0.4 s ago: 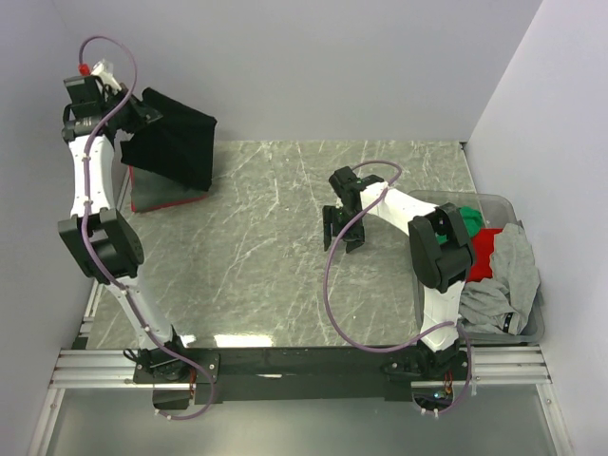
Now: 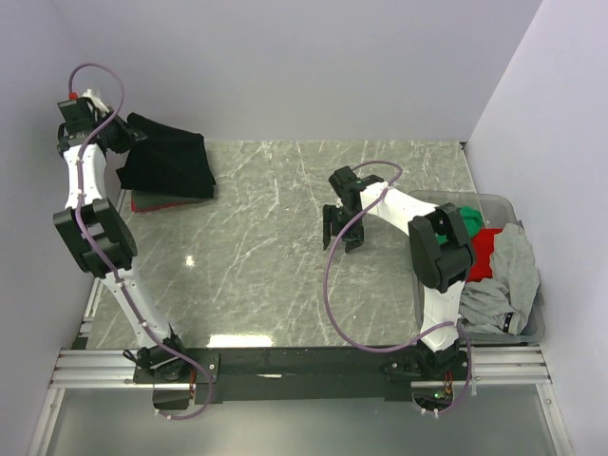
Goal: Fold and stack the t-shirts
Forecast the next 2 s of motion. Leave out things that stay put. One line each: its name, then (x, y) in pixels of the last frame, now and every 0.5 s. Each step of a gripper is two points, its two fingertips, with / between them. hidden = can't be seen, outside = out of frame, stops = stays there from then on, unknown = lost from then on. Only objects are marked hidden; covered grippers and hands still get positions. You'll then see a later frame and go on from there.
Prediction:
black folded t-shirt: (167, 162) (162, 174) stops
robot's left gripper: (146, 136)/(146, 136) (123, 164)/(142, 144) (128, 162)/(152, 141) (200, 205)/(230, 192) (209, 213)/(240, 203)
robot's right gripper: (326, 248)/(345, 250) (321, 246)/(341, 249) (326, 238)/(347, 240) (334, 233)/(355, 236) (348, 232)/(370, 236)

